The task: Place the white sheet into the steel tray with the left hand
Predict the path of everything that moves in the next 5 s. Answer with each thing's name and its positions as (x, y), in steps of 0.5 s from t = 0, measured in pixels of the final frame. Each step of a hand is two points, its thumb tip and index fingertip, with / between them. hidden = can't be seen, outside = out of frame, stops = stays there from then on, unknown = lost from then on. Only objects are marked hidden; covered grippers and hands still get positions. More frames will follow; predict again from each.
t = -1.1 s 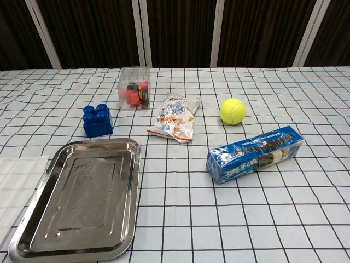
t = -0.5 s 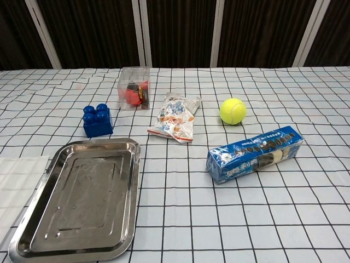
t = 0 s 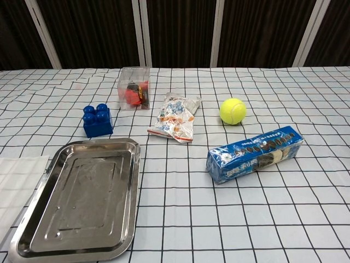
white paper sheet: (4, 195) (4, 195) (4, 195) (6, 193) (8, 190) (8, 158) (31, 149) (68, 166) (81, 186) (87, 194) (83, 196)
left robot hand: outside outside outside outside outside outside outside (38, 153)/(41, 150) (43, 193)/(45, 191) (47, 208)/(50, 206) (41, 207)/(45, 205)

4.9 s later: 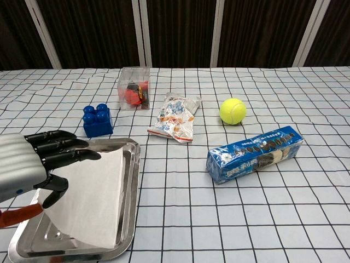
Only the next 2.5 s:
left robot hand: (42, 208)/(45, 206) (40, 202)/(45, 201) (46, 205)/(55, 201) (16, 218)/(88, 159) (0, 216)/(75, 155) outside

